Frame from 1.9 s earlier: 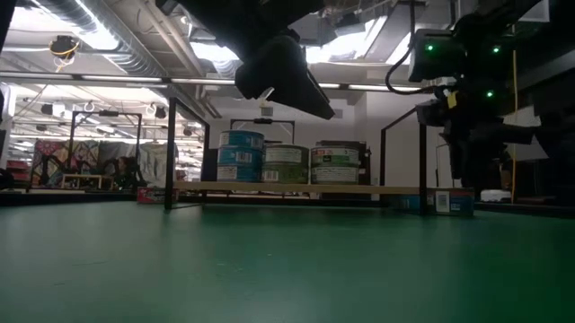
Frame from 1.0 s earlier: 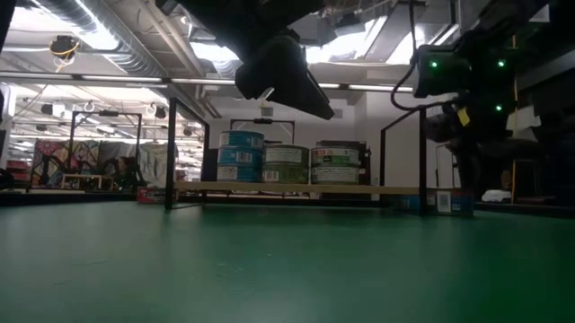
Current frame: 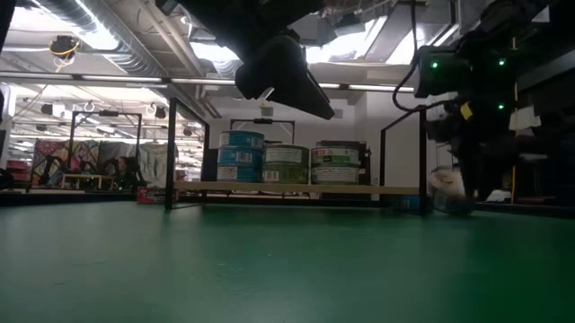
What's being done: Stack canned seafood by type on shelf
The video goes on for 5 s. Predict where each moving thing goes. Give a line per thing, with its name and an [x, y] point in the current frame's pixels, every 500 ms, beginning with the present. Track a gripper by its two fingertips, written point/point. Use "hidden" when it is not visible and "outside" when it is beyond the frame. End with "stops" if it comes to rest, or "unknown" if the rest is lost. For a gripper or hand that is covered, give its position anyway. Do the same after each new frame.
blue and maroon seafood can: [452, 191] [463, 190] [468, 189] [466, 189] [467, 189] [466, 189] [465, 189] [467, 189] [466, 189] [484, 189] [497, 159]
robot's left gripper: [327, 104]/[330, 115] [328, 104]/[330, 115] [328, 104]/[330, 115] [328, 104]/[330, 115] [328, 103]/[330, 115] [328, 104]/[330, 115] [328, 104]/[330, 115] [328, 104]/[330, 115] [328, 104]/[330, 115] [328, 104]/[330, 115] [333, 86]/[337, 98]
robot's right gripper: [484, 201]/[472, 197] [487, 202]/[474, 200] [507, 181]/[493, 183] [523, 159]/[512, 164] [528, 163]/[506, 164] [505, 168]/[483, 163] [480, 169]/[465, 171] [472, 167]/[452, 171] [477, 177]/[455, 182] [489, 179]/[476, 183] [515, 154]/[509, 170]

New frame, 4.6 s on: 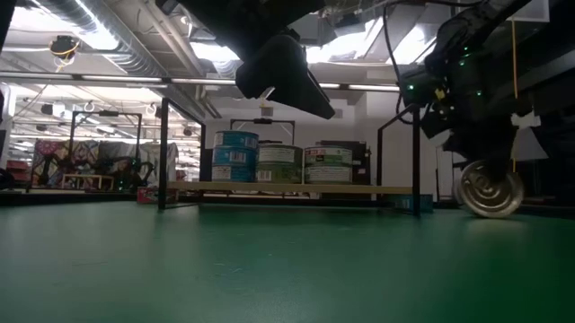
blue and maroon seafood can: [489, 188] [499, 152] [510, 115] [477, 63] [387, 27] [313, 50] [282, 73] [278, 96] [274, 118] [273, 125] [274, 127]
robot's left gripper: [328, 103]/[330, 114] [334, 77]/[338, 90] [309, 22]/[314, 31] [298, 27]/[301, 37] [292, 23]/[294, 38] [270, 24]/[274, 39] [238, 46]/[242, 59] [241, 55]/[248, 66] [265, 67]/[278, 69] [270, 103]/[283, 107] [270, 105]/[282, 109]
robot's right gripper: [498, 178]/[485, 182] [511, 145]/[508, 163] [512, 94]/[516, 123] [515, 44]/[511, 80] outside/[361, 12] [311, 24]/[304, 47] [278, 83]/[278, 100] [281, 107]/[284, 124] [280, 110]/[284, 127] [280, 118]/[285, 134] [280, 118]/[285, 134]

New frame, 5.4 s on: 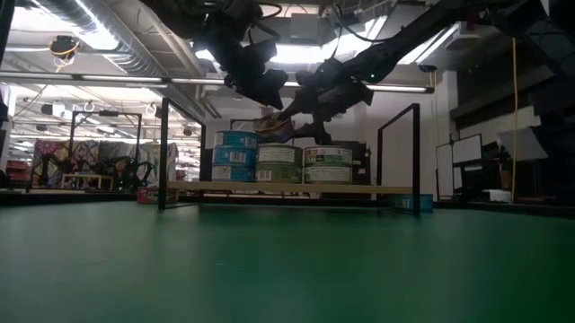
robot's left gripper: [270, 105]/[282, 109] [269, 105]/[281, 109] [267, 107]/[279, 111] [267, 109]/[278, 114] [275, 104]/[285, 109] [284, 100]/[296, 103] [280, 115]/[292, 120] [269, 122]/[280, 129] [271, 121]/[282, 128] [265, 87]/[275, 92] [214, 49]/[220, 50]
robot's right gripper: [279, 120]/[285, 137] [278, 120]/[288, 142] [278, 118]/[290, 143] [278, 127]/[293, 148] [274, 126]/[290, 148] [274, 126]/[289, 147] [273, 125]/[289, 146] [272, 121]/[287, 143] [273, 117]/[287, 140] [274, 100]/[286, 125] [286, 59]/[295, 88]

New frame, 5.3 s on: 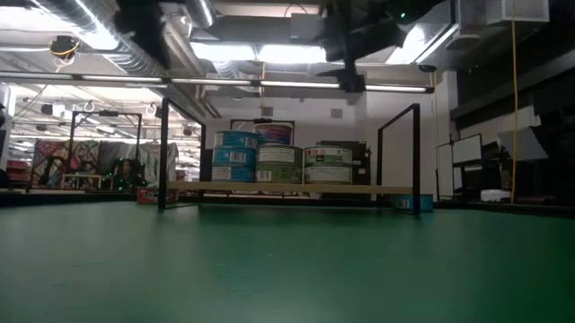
robot's left gripper: [172, 65]/[170, 70] [150, 129]/[139, 139] [150, 159]/[141, 172] [151, 170]/[145, 183] [153, 176]/[149, 188] [160, 190]/[155, 202] [162, 192]/[160, 196] [164, 193]/[164, 193] [161, 195]/[161, 195] [140, 194]/[140, 194] [144, 192]/[144, 192]
robot's right gripper: [308, 43]/[315, 74] [345, 55]/[352, 82] [357, 33]/[355, 67] [363, 18]/[356, 56] outside/[332, 34] [344, 27]/[333, 51] [363, 91]/[351, 107] [369, 110]/[355, 123] [367, 109]/[353, 122] [364, 108]/[351, 121] [361, 106]/[348, 120]

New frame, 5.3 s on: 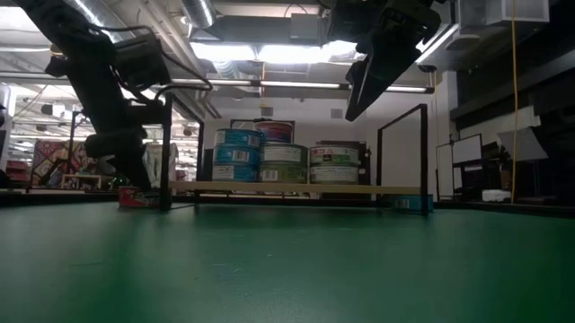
red tuna can: [142, 197] [138, 197] [134, 197] [120, 199] [110, 201] [125, 203] [167, 205] [190, 205] [214, 205] stops
robot's left gripper: [145, 192]/[145, 192] [146, 192]/[146, 192] [141, 194]/[141, 194] [121, 197]/[121, 197] [114, 186]/[114, 186] [137, 187]/[137, 187] [182, 187]/[182, 187] [230, 152]/[230, 152] [225, 149]/[217, 136] [199, 169]/[180, 175] [192, 197]/[174, 207]
robot's right gripper: [361, 106]/[349, 120] [361, 107]/[349, 120] [361, 107]/[349, 120] [362, 106]/[349, 120] [349, 85]/[330, 95] [282, 104]/[267, 100] [248, 166]/[236, 145] [245, 169]/[232, 148] [252, 175]/[237, 153] [256, 176]/[238, 154] [256, 176]/[238, 154]

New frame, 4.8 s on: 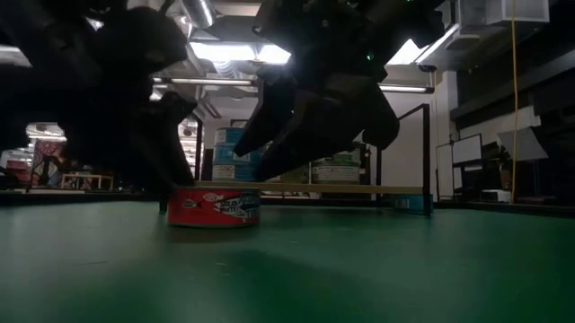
red tuna can: [214, 205] [223, 205] [217, 202] [227, 191] [236, 184] [243, 179] [246, 178] [275, 137] [309, 102] [331, 112] [336, 135]
robot's left gripper: [186, 188]/[166, 196] [194, 196]/[188, 200] [218, 188]/[218, 188] [240, 165]/[240, 165] [256, 145]/[256, 145] [258, 143]/[258, 143] [262, 136]/[263, 134] [262, 67]/[264, 51] [233, 36]/[232, 23] [235, 44]/[234, 33] [233, 48]/[233, 37]
robot's right gripper: [256, 176]/[238, 154] [256, 176]/[238, 153] [256, 176]/[240, 152] [262, 181]/[248, 154] [267, 182]/[255, 154] [271, 182]/[261, 162] [269, 178]/[263, 166] [302, 158]/[292, 148] [329, 77]/[323, 67] [338, 114]/[335, 106] [342, 136]/[340, 129]

